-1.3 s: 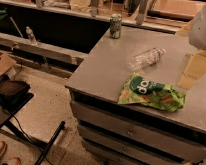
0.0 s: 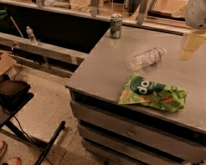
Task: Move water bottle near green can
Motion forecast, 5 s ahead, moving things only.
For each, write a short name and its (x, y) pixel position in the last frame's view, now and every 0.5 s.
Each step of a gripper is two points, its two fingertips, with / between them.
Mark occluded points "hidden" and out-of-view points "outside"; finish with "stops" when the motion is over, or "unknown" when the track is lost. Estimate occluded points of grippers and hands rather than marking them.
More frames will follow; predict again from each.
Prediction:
clear plastic water bottle: (146, 59) (146, 59) (146, 59) (147, 60) (141, 61) (141, 65) (141, 63) (141, 57) (141, 45) (136, 38) (129, 33)
green chip bag: (152, 94) (152, 94) (152, 94) (152, 94) (152, 94) (154, 97) stops
robot gripper: (183, 60)/(173, 15) (179, 58)/(165, 20) (173, 64)/(157, 30) (156, 67)/(146, 44) (143, 69)/(136, 53) (143, 72)/(137, 57) (144, 70)/(137, 55) (144, 64)/(137, 49) (143, 53)/(137, 39) (139, 45)/(133, 30) (132, 39)/(127, 25)

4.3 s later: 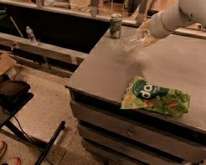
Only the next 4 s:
clear plastic water bottle: (139, 40) (131, 35) (126, 33) (125, 33) (120, 36) (116, 40) stops
robot gripper: (142, 47)/(136, 32) (134, 41)/(129, 27) (127, 40)/(122, 26) (126, 40)/(121, 26) (129, 45)/(119, 19) (133, 49)/(119, 12) (140, 44)/(128, 6) (151, 40)/(140, 0) (164, 37)/(156, 0)

